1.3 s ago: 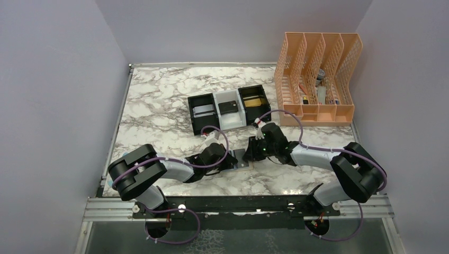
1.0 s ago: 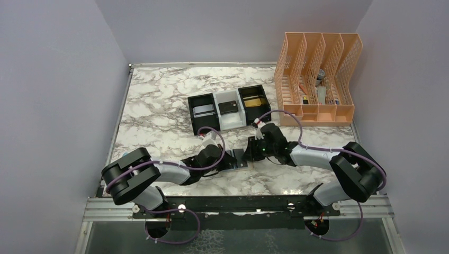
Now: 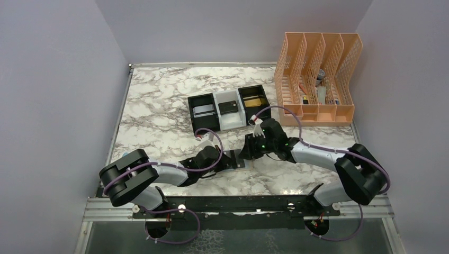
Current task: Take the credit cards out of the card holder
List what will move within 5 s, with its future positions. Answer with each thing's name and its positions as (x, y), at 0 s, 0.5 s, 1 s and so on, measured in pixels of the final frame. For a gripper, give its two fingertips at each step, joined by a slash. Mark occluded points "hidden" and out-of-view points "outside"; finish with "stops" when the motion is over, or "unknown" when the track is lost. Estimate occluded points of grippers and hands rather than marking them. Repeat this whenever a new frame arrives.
black credit card: (238, 159) (238, 158) (237, 158) (236, 157) (229, 153) (223, 150) (220, 147) (224, 147) (228, 148) (233, 149) (234, 150)
robot's left gripper: (233, 160)/(233, 160) (235, 160)/(236, 159) (237, 159)/(238, 158) (236, 159)/(236, 159) (231, 157)/(231, 157) (224, 154)/(224, 153) (216, 148)/(216, 148) (222, 148)/(222, 148) (230, 151)/(230, 151) stops
robot's right gripper: (239, 156)/(243, 155) (240, 159)/(244, 158) (240, 159)/(244, 158) (240, 158)/(244, 157) (241, 158)/(246, 157) (242, 150)/(252, 147) (252, 147)/(259, 146) (247, 149)/(248, 147) (237, 150)/(237, 149) stops

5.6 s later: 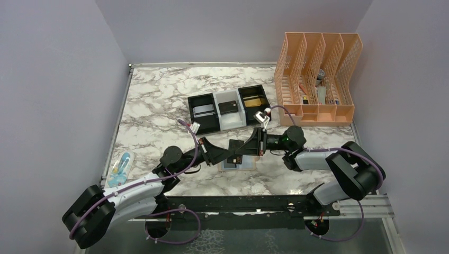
black credit card: (236, 152) (239, 147) (244, 133) (240, 117) (235, 106) (228, 108) hidden hidden hidden hidden hidden
robot's left gripper: (233, 151)/(233, 151) (222, 150)/(230, 152) (193, 138)/(213, 137) (163, 130)/(185, 126) (154, 133)/(176, 127) stops
robot's right gripper: (235, 152)/(235, 152) (239, 148)/(239, 148) (244, 134)/(245, 134) (242, 117)/(243, 117) (233, 106)/(234, 105) (229, 102)/(230, 101) (230, 101)/(231, 100) (230, 106)/(231, 104) (229, 109)/(231, 104) stops

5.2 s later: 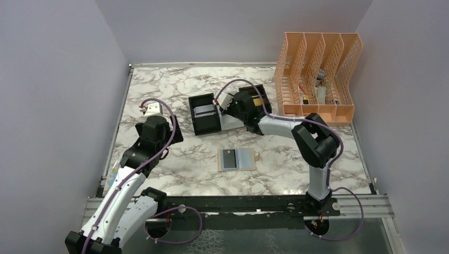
robot's left gripper: (155, 135)/(177, 130) (157, 134)/(179, 130) (158, 135)/(180, 131) (170, 133)/(191, 132) (206, 153)/(217, 154) (224, 159)/(229, 160) (225, 158)/(228, 158) (225, 157)/(228, 157) (221, 158)/(226, 159) stops
robot's right gripper: (229, 106)/(232, 100) (238, 116)/(245, 113) (232, 142)/(238, 140) (234, 158)/(238, 157) (235, 162)/(239, 162) (238, 160)/(242, 159) (236, 158)/(239, 158) (235, 161)/(238, 161) stops

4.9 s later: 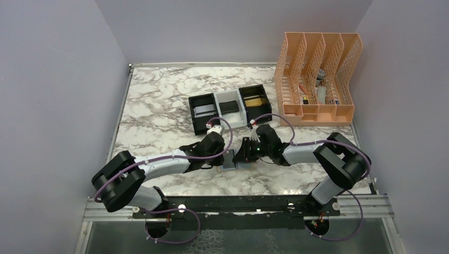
black credit card: (229, 159) (230, 159) (231, 159) (231, 160) (232, 160) (232, 160) (232, 160) (234, 160) (235, 160) (236, 161) (239, 162)
robot's left gripper: (222, 159)/(223, 159) (222, 160)/(223, 160) (222, 160)/(223, 160) (223, 157)/(229, 157) (229, 161)/(231, 162) (226, 162)/(227, 162) (226, 162)/(227, 162) (226, 162)/(226, 162) (226, 162)/(226, 162) (225, 161)/(226, 162) (228, 158)/(233, 160)
robot's right gripper: (233, 160)/(235, 160) (233, 159)/(234, 159) (237, 160)/(238, 160) (237, 161)/(237, 161) (236, 161)/(237, 161) (237, 161)/(237, 161) (237, 160)/(238, 160) (241, 159)/(241, 159) (240, 157)/(241, 158) (242, 158)/(242, 159) (243, 161)/(244, 161)

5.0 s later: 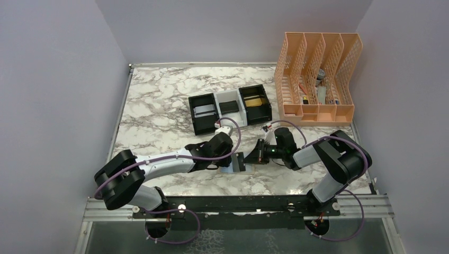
black credit card: (239, 162) (239, 162) (239, 162) (239, 162) (240, 162) (240, 161) (241, 161) (248, 158) (245, 161) (239, 166) hidden
robot's left gripper: (226, 159)/(231, 160) (233, 163)/(234, 163) (233, 163)/(233, 163) (232, 163)/(232, 163) (231, 163)/(231, 163) (231, 163)/(231, 163) (231, 163)/(231, 163) (227, 162)/(228, 163) (213, 140)/(228, 144) (174, 130)/(196, 130) (164, 133)/(187, 132)
robot's right gripper: (243, 161)/(244, 161) (243, 161)/(244, 161) (241, 159)/(242, 159) (240, 159)/(240, 159) (240, 158)/(241, 158) (238, 159)/(239, 159) (239, 159)/(239, 159) (249, 152)/(250, 152) (248, 156)/(248, 156) (242, 154)/(242, 153) (243, 117)/(244, 116)

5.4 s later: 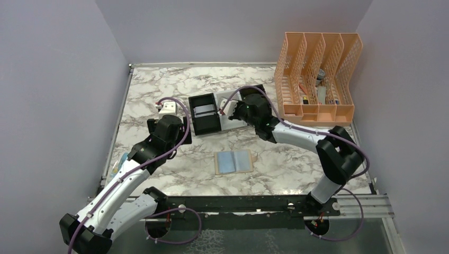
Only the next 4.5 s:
robot's right gripper: (233, 102)/(233, 101) (228, 106)/(229, 106) (226, 105)/(226, 104) (228, 111)/(228, 104) (227, 111)/(229, 101) (224, 111)/(234, 104) (219, 154)/(230, 148) (220, 160)/(233, 154) (216, 160)/(228, 154) (218, 157)/(224, 154)

